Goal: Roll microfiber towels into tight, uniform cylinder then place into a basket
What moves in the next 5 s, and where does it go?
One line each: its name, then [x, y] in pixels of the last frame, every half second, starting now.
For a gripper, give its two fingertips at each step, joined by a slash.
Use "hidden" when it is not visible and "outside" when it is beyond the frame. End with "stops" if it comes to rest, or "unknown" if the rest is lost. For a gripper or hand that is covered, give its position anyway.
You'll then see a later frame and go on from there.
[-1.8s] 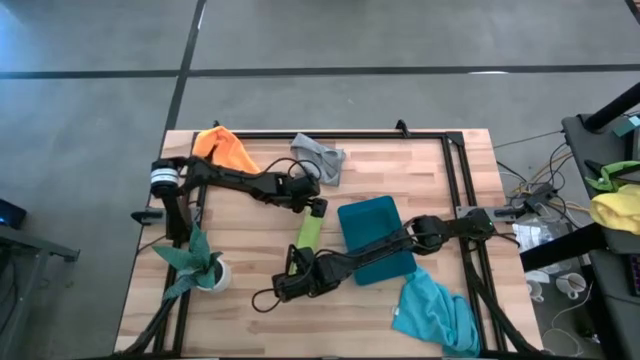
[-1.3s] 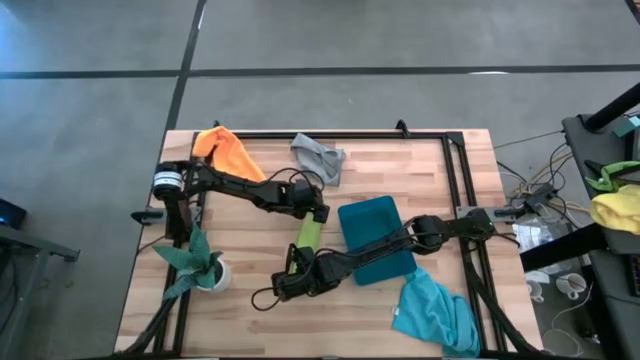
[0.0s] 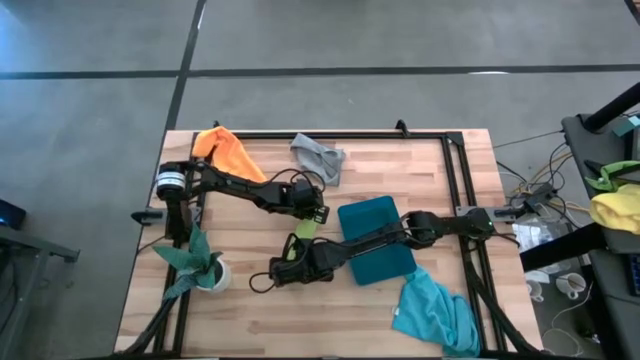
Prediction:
green microfiber towel: [305, 237] [304, 236] [307, 234] [330, 231] [359, 233] [370, 236] stops
robot's left gripper: [311, 209]/[312, 210] [312, 210]/[312, 210] [314, 206]/[314, 206] [331, 202]/[331, 202] [363, 203]/[363, 203] [362, 207]/[362, 207] [362, 207]/[363, 207] [359, 206]/[364, 206] [359, 193]/[366, 196] [342, 175]/[349, 180] [293, 184]/[298, 189]
robot's right gripper: [286, 269]/[303, 270] [290, 268]/[292, 269] [312, 267]/[313, 267] [333, 267]/[333, 267] [372, 268]/[373, 268] [380, 269]/[380, 269] [383, 275]/[383, 275] [387, 276]/[396, 275] [387, 269]/[401, 266] [368, 233]/[380, 228] [363, 211]/[373, 205]

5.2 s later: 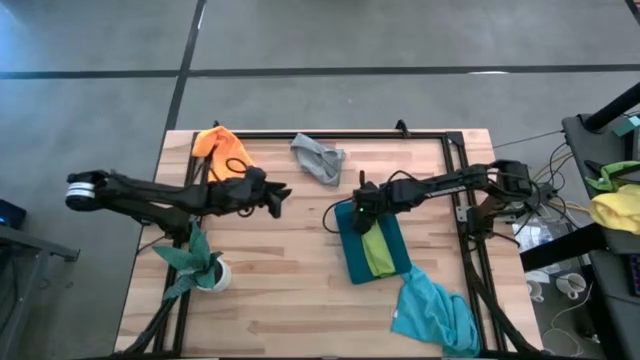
green microfiber towel: [373, 237] [378, 236] [384, 234] [388, 232] [391, 231] [393, 230] [393, 231] [391, 232] [383, 234] stops
teal plastic basket: [372, 240] [375, 239] [379, 238] [383, 236] stops
robot's left gripper: [286, 184]/[291, 189] [286, 188]/[290, 194] [280, 187]/[282, 194] [274, 183]/[275, 190] [282, 194]/[284, 202] [296, 208]/[297, 215] [290, 203]/[290, 211] [283, 201]/[283, 209] [286, 209]/[287, 217] stops
robot's right gripper: [365, 215]/[374, 208] [363, 234]/[371, 225] [375, 245]/[383, 236] [378, 241]/[387, 233] [378, 256]/[386, 247] [393, 242]/[402, 234] [400, 239]/[410, 232] [402, 241]/[403, 241] [379, 252]/[380, 252] [374, 251]/[385, 244] [381, 249]/[391, 241]

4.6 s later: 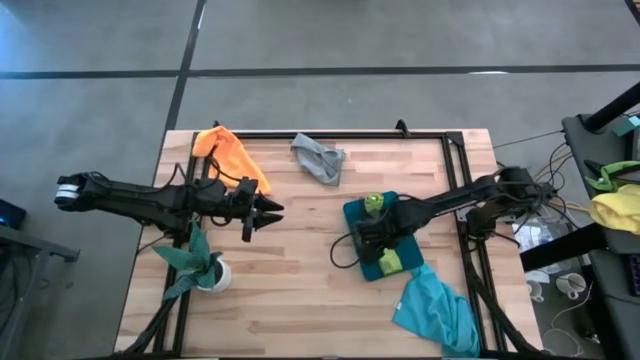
green microfiber towel: [381, 233] [384, 233] [386, 233] [386, 233] [386, 233] [386, 233] [371, 221] [361, 228] [355, 235] [363, 230] [364, 229]
teal plastic basket: [383, 236] [387, 235] [389, 235] [389, 235] [389, 235] [389, 235] [373, 225] [362, 232] [355, 238] stops
robot's left gripper: [284, 208]/[284, 216] [283, 207]/[283, 215] [289, 208]/[290, 216] [338, 221]/[338, 231] [359, 235]/[355, 248] [363, 241]/[357, 253] [361, 252]/[361, 253] [352, 258]/[352, 259] [342, 264]/[342, 265] stops
robot's right gripper: [375, 251]/[385, 243] [385, 249]/[395, 240] [383, 240]/[392, 229] [379, 242]/[376, 228] [385, 239]/[382, 224] [381, 245]/[377, 231] [377, 250]/[372, 236] [363, 251]/[355, 238] [355, 256]/[348, 244] [367, 245]/[361, 233] [370, 242]/[364, 229]

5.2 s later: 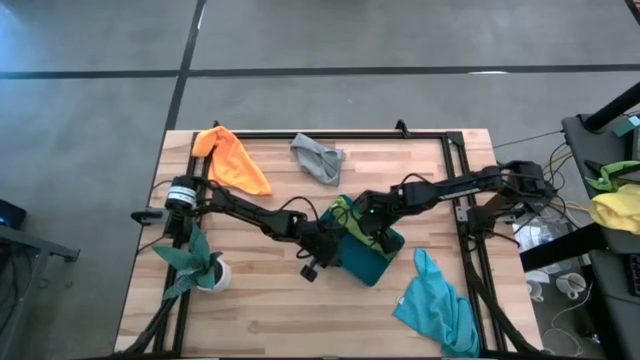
green microfiber towel: [363, 229] [367, 226] [368, 226] [370, 226] [371, 226] [371, 226] [375, 222] [388, 204] [399, 174] [397, 165] [397, 165]
teal plastic basket: [357, 240] [360, 237] [361, 237] [362, 236] [363, 236] [363, 236] [366, 231] [378, 211] [389, 175] [387, 168] [387, 168]
robot's left gripper: [341, 263]/[340, 265] [344, 251]/[340, 262] [323, 218]/[322, 230] [281, 165]/[285, 173] [268, 119]/[277, 131] [271, 119]/[279, 130] [280, 102]/[288, 113] [289, 85]/[296, 94] [286, 95]/[292, 105] [301, 137]/[303, 149] [292, 130]/[298, 140]
robot's right gripper: [369, 239]/[363, 226] [388, 248]/[380, 236] [389, 247]/[380, 236] [365, 232]/[358, 219] [346, 210]/[342, 197] [379, 205]/[385, 195] [378, 212]/[383, 206] [399, 197]/[399, 197] [412, 173]/[412, 174] [390, 151]/[397, 147] [341, 163]/[347, 159]

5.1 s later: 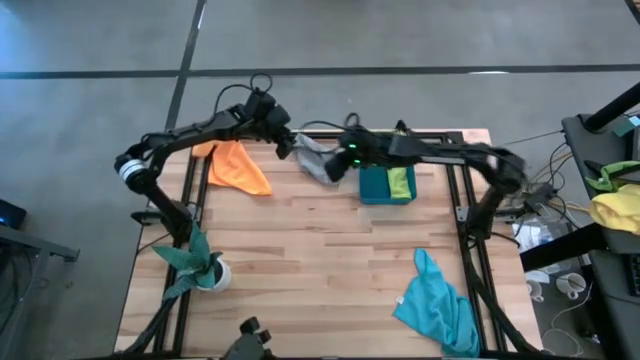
gray microfiber towel: [319, 159] [319, 159] [319, 159] [321, 157] [323, 156] [323, 157] [315, 179] [309, 201] [310, 208] [313, 209] [317, 261]
robot's left gripper: [289, 131]/[295, 141] [282, 131]/[289, 140] [280, 135]/[286, 145] [288, 138]/[291, 150] [301, 147]/[305, 158] [298, 140]/[301, 144] [279, 155]/[279, 155] [262, 203]/[262, 203] [264, 176]/[264, 176] [270, 233]/[270, 233] [281, 308]/[281, 308]
robot's right gripper: [331, 160]/[338, 156] [320, 157]/[325, 154] [322, 155]/[323, 155] [323, 143]/[323, 143] [324, 143]/[324, 143] [323, 148]/[323, 148] [342, 172]/[342, 172] [360, 208]/[360, 208] [350, 168]/[350, 168] [359, 221]/[359, 221] [373, 290]/[373, 290]

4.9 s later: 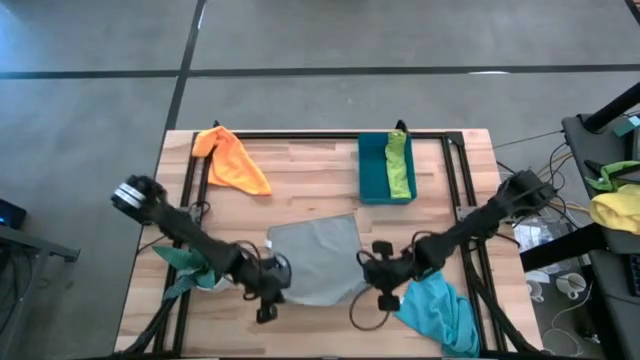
robot's left gripper: [285, 301]/[285, 301] [280, 307]/[280, 307] [280, 306]/[280, 307] [278, 299]/[279, 308] [282, 321]/[281, 332] [286, 319]/[286, 329] [284, 310]/[284, 321] [280, 305]/[281, 315] [285, 309]/[285, 320] stops
robot's right gripper: [368, 283]/[368, 283] [369, 287]/[369, 287] [368, 283]/[368, 282] [367, 283]/[367, 275] [368, 286]/[367, 278] [369, 284]/[369, 284] [371, 287]/[371, 287] [372, 288]/[372, 288] [365, 299]/[363, 291] [371, 299]/[369, 294] [375, 301]/[373, 295]

